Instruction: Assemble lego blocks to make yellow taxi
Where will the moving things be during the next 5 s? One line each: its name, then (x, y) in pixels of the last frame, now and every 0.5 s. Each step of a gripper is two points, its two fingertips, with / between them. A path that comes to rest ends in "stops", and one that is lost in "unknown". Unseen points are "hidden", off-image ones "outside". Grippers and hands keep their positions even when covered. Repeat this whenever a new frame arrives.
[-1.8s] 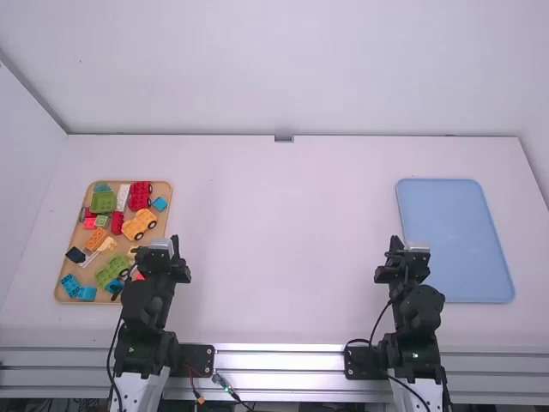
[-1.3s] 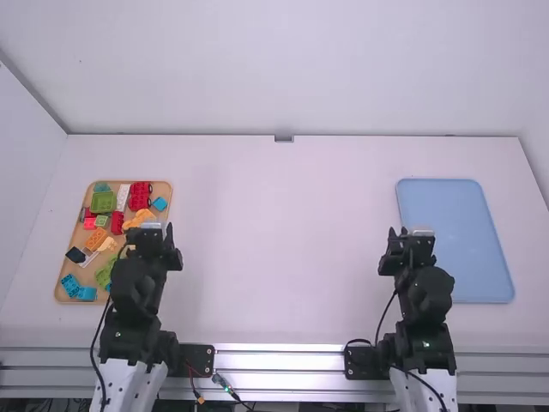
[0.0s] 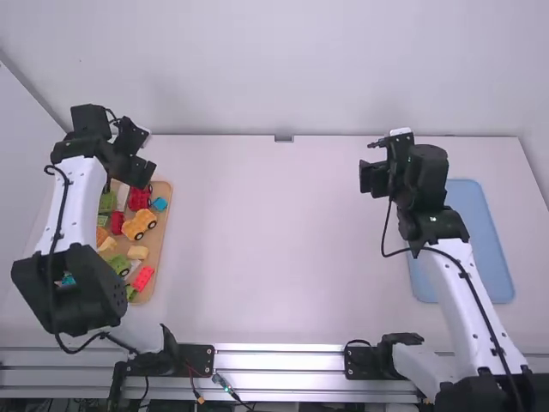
yellow wheeled car base: (139, 224) (139, 224) (139, 224) (139, 224) (139, 224) (139, 224) (137, 218) (147, 204) (209, 210) (259, 235) (272, 248)
robot's left gripper: (117, 161)/(149, 175) (118, 166)/(151, 177) (119, 188)/(145, 203) (123, 205)/(144, 219) (125, 221)/(144, 236) (128, 228)/(147, 241) (130, 228)/(144, 238) (128, 209)/(144, 217) (198, 199)/(207, 215) (257, 226)/(257, 245) (271, 242)/(271, 261)
robot's right gripper: (360, 161)/(398, 153) (351, 159)/(389, 142) (350, 163)/(389, 147) (350, 159)/(389, 148) (349, 159)/(388, 148) (345, 159)/(385, 148) (346, 160)/(385, 148) (345, 160)/(385, 149) (345, 165)/(384, 154) stops

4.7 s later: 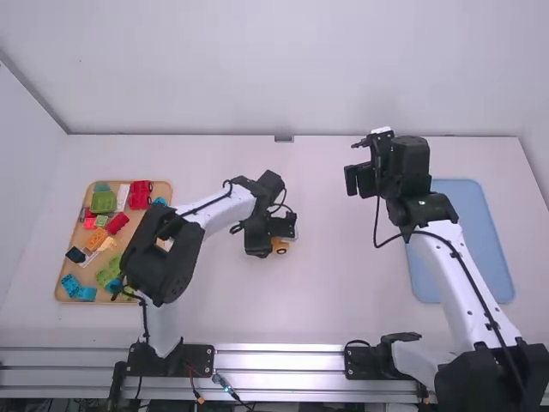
yellow wheeled car base: (271, 245) (273, 250) (276, 255) stops
robot's left gripper: (264, 237)/(264, 255) (275, 242)/(274, 260) (267, 242)/(267, 271) (262, 234)/(262, 265) (198, 196)/(220, 220) (104, 207)/(140, 205) (89, 238)/(124, 234) (97, 236)/(125, 238) (98, 242)/(119, 245) stops

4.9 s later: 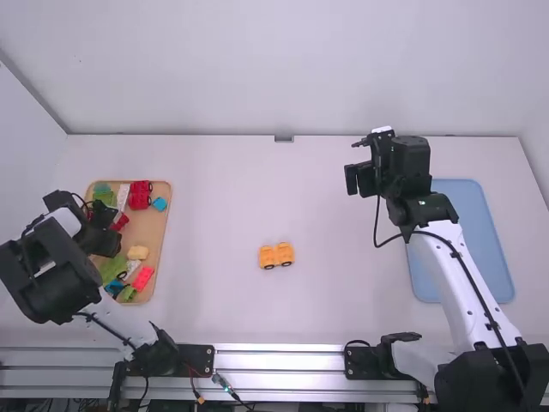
robot's left gripper: (100, 245)/(119, 249) (105, 246)/(122, 249) (107, 249)/(123, 251) (108, 250)/(119, 251) (109, 249)/(116, 249) (112, 245)/(118, 245) (110, 228)/(117, 229) (170, 193)/(176, 197) (225, 195)/(229, 201) (252, 201)/(256, 207) (267, 198)/(270, 204)
robot's right gripper: (346, 167)/(384, 156) (346, 167)/(384, 156) (346, 167)/(384, 156) (346, 167)/(384, 156) (346, 167)/(384, 156) (346, 167)/(384, 156) (336, 161)/(373, 148) (307, 160)/(333, 152) (287, 181)/(303, 177) (270, 196)/(285, 190) (276, 195)/(286, 190)

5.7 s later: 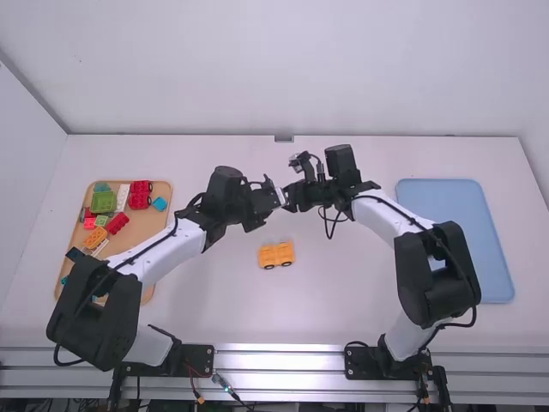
pale yellow brick: hidden hidden hidden (285, 201) (282, 206) (278, 211) (277, 211) (277, 210) (277, 208) (280, 192) (283, 174)
robot's left gripper: (274, 199)/(276, 206) (274, 198)/(276, 205) (269, 184)/(283, 217) (261, 184)/(271, 217) (272, 193)/(272, 224) (277, 197)/(275, 228) (279, 205)/(279, 226) (279, 210)/(279, 221) (280, 208)/(279, 218) (283, 192)/(283, 203) (285, 176)/(286, 186)
robot's right gripper: (269, 199)/(277, 195) (270, 199)/(276, 196) (271, 198)/(276, 196) (282, 203)/(287, 198) (278, 213)/(279, 203) (275, 216)/(276, 206) (275, 216)/(275, 206) (275, 215)/(275, 205) (272, 215)/(273, 195) (286, 200)/(285, 176) (288, 184)/(286, 161)

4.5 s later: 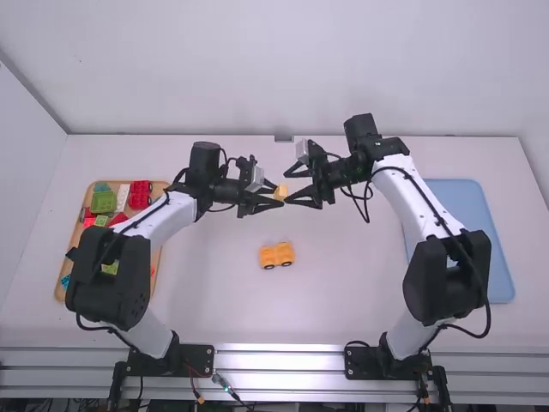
pale yellow brick: (280, 192) (283, 174) (283, 167) (284, 167) (284, 173) (310, 222) (318, 248) (318, 253) stops
robot's left gripper: (283, 192)/(283, 203) (285, 176)/(286, 186) (286, 168)/(287, 178) (287, 165)/(288, 181) (274, 168)/(283, 195) (232, 160)/(249, 180) (232, 161)/(248, 180) (232, 162)/(248, 181) (232, 162)/(248, 181) (247, 188)/(256, 213) (272, 220)/(274, 254)
robot's right gripper: (286, 200)/(285, 176) (288, 184)/(286, 161) (282, 178)/(280, 160) (281, 174)/(280, 163) (279, 173)/(284, 166) (311, 232)/(314, 222) (310, 254)/(310, 245) (308, 252)/(309, 243) (308, 263)/(310, 234) (298, 231)/(305, 199) (310, 242)/(319, 212)

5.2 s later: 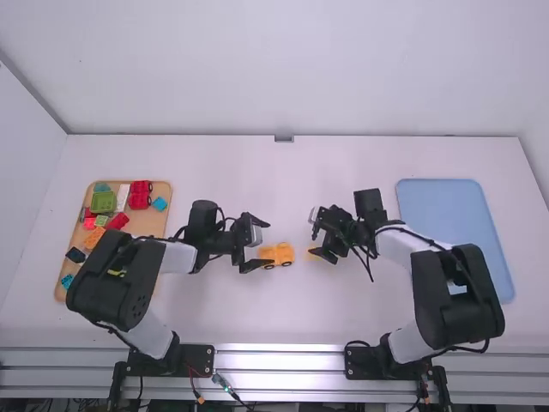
pale yellow brick: (315, 253) (315, 253) (315, 253) (314, 253) (314, 251) (312, 245) (308, 244) (302, 244) (298, 242) (297, 241) (294, 244)
robot's left gripper: (270, 225)/(274, 260) (267, 227)/(275, 257) (270, 228)/(277, 258) (270, 228)/(277, 258) (269, 230)/(277, 260) (271, 236)/(279, 265) (273, 236)/(282, 266) (274, 238)/(282, 268) (273, 242)/(277, 265) (270, 246)/(270, 265) (272, 239)/(271, 259)
robot's right gripper: (309, 249)/(318, 218) (305, 261)/(314, 229) (312, 262)/(318, 242) (313, 257)/(316, 245) (309, 255)/(311, 246) (308, 249)/(310, 240) (303, 247)/(305, 238) (297, 247)/(298, 237) (295, 248)/(296, 238) (293, 248)/(294, 238) (289, 251)/(289, 241)

